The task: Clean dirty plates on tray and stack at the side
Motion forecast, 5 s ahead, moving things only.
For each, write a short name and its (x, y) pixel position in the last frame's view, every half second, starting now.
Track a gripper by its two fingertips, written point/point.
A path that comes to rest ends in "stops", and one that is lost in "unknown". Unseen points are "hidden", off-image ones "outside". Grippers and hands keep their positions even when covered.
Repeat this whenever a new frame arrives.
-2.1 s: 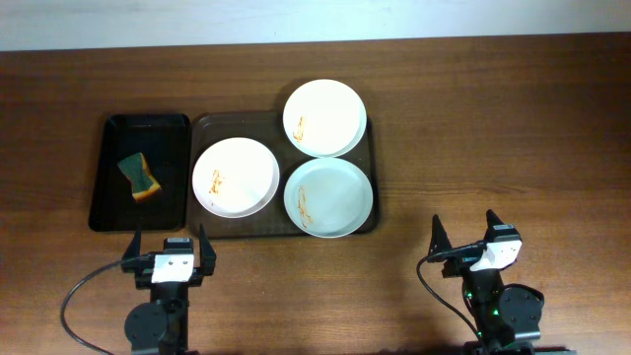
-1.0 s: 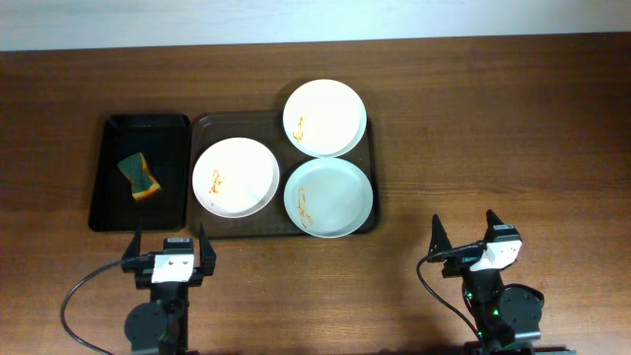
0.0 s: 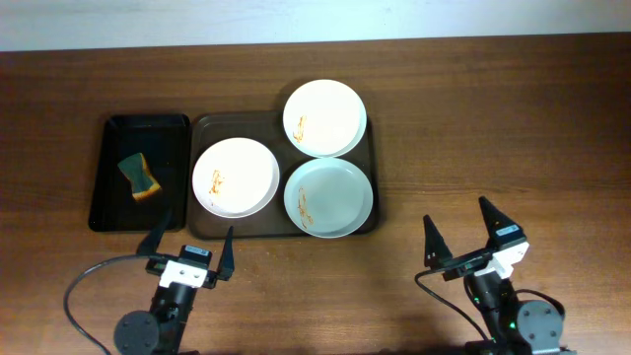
robot's left gripper: (171, 211)/(227, 227) (172, 167)/(227, 191) (187, 122)/(232, 137) (195, 125)/(235, 135) (121, 142)/(171, 130) (109, 147)/(158, 131) (110, 148)/(159, 132) (132, 172)/(168, 156) (115, 180)/(142, 165) (126, 187)/(148, 176) (131, 177)/(152, 165)
robot's right gripper: (427, 216)/(478, 198) (417, 174)/(466, 152) (402, 128)/(447, 124) (343, 125)/(383, 122) (268, 137)/(298, 132) (267, 161)/(281, 159) (272, 169)/(277, 169) stops

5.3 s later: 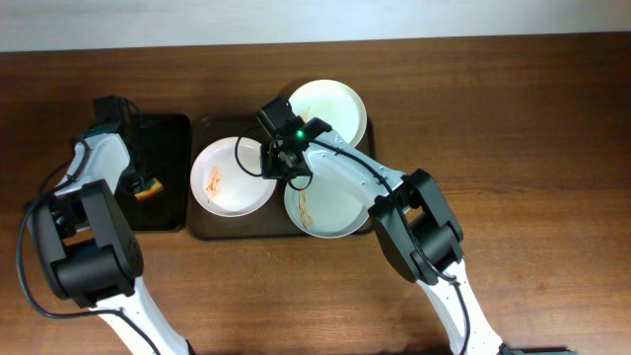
green and yellow sponge: (141, 178) (172, 169) (203, 160) (216, 166) (226, 174) (230, 169) (227, 166) (236, 174) (234, 175) (235, 170) (209, 155)
pale pink plate: (234, 177) (235, 173) (236, 170) stops
robot's left gripper: (139, 180)/(149, 175) (149, 164)/(149, 164) (205, 144)/(205, 144) (222, 172)/(222, 172) (228, 149)/(228, 149) (247, 177)/(247, 177) (216, 164)/(216, 164) (244, 177)/(244, 177) (212, 164)/(212, 164) (240, 169)/(240, 169) (213, 165)/(213, 165)

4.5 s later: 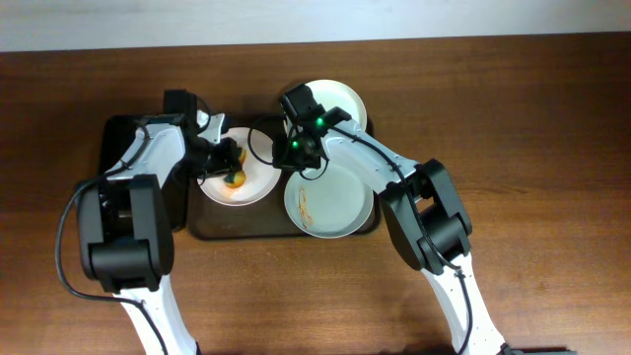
green and yellow sponge: (235, 170) (209, 155) (182, 144) (170, 139) (170, 137) (170, 137) (174, 135) (181, 131) (187, 127) stops
pale pink plate: (240, 167) (238, 168) (241, 159) (246, 134) (267, 112) (288, 118) (328, 128) (395, 144) (450, 156) stops
robot's left gripper: (240, 169)/(240, 169) (213, 165)/(213, 165) (186, 137)/(186, 137) (171, 133)/(171, 133) (171, 131)/(171, 131) (171, 131)/(171, 131) (178, 128)/(178, 128) (189, 122)/(189, 122) stops
robot's right gripper: (278, 165)/(278, 165) (277, 166)/(277, 166) (285, 167)/(285, 167) (288, 124)/(288, 124) (293, 109)/(293, 109) (293, 105)/(294, 105) (406, 97)/(407, 97) (500, 149)/(500, 149) (477, 170)/(491, 177) (381, 164)/(401, 167) (366, 195)/(376, 196)

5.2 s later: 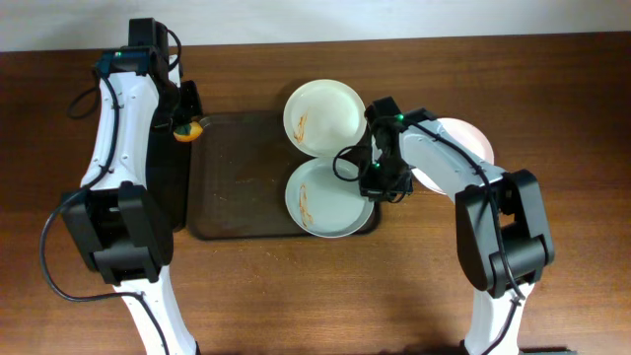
green and yellow sponge: (187, 127) (187, 127) (187, 127) (187, 127) (187, 127) (187, 127) (188, 127) (190, 126) (194, 126) (213, 150) (228, 177)
light blue plate: (329, 197) (284, 203) (248, 207) (248, 206) (248, 205) (247, 204) (251, 200) (251, 200) (251, 200) (247, 187) (249, 181)
cream plate: (324, 118) (329, 130) (332, 139) (332, 140) (331, 140) (329, 138) (325, 128) stops
large dark brown tray: (284, 175) (283, 182) (283, 187) (283, 187) (283, 187) (282, 185) (285, 180) stops
robot's left gripper: (189, 119)/(189, 119) (189, 119)/(189, 119) (189, 120)/(189, 120) (189, 120)/(189, 120) (189, 119)/(189, 119) (189, 119)/(189, 119) (189, 118)/(189, 118) (193, 118)/(193, 118) (195, 118)/(195, 118) (211, 138)/(211, 138) (233, 167)/(233, 167)
robot's right gripper: (371, 199)/(372, 200) (325, 206)/(325, 206) (284, 204)/(299, 205) (351, 186)/(375, 186) (370, 191)/(386, 191) (374, 189)/(375, 189) (376, 168)/(380, 168) (302, 167)/(320, 166) (287, 187)/(297, 187) (287, 189)/(288, 190) (291, 186)/(292, 187)

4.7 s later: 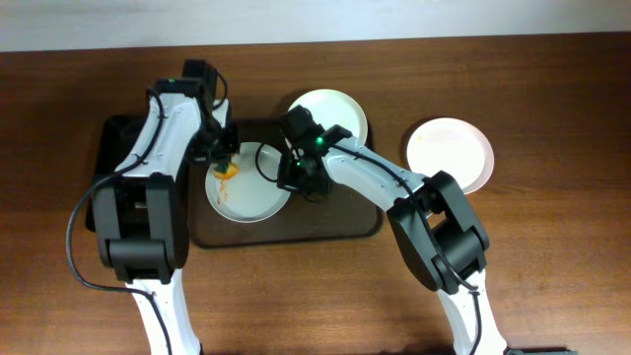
green and yellow sponge: (225, 165) (231, 185) (226, 184) (221, 193) (238, 203) (239, 177) (224, 181) (220, 178) (224, 170) (228, 186) (233, 184)
robot's left gripper: (228, 158)/(228, 158) (236, 174)/(236, 174) (234, 168)/(234, 168) (221, 199)/(221, 199) (249, 204)/(249, 204) (245, 174)/(245, 174) (225, 175)/(225, 175) (251, 188)/(251, 188) (244, 166)/(244, 166) (213, 192)/(213, 192) (254, 188)/(254, 188)

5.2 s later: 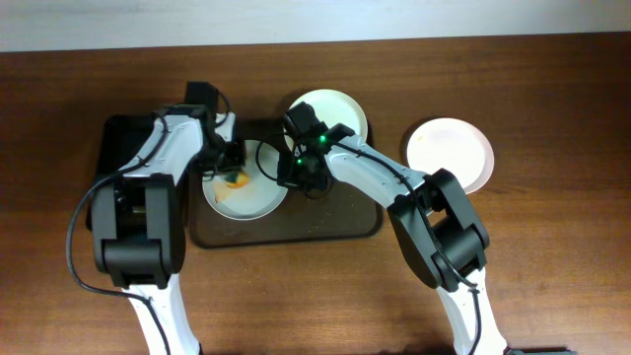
green and yellow sponge: (236, 175) (217, 182) (220, 177) (221, 194) (234, 173) (234, 183) (229, 182) (231, 164) (228, 187) (197, 167) (192, 167)
robot's left gripper: (242, 172)/(242, 172) (216, 180)/(216, 180) (217, 178)/(217, 178) (223, 197)/(223, 197) (231, 174)/(231, 174) (234, 186)/(234, 186) (228, 181)/(228, 181) (221, 164)/(221, 164) (227, 176)/(227, 176) (198, 156)/(198, 156) (190, 156)/(190, 156)

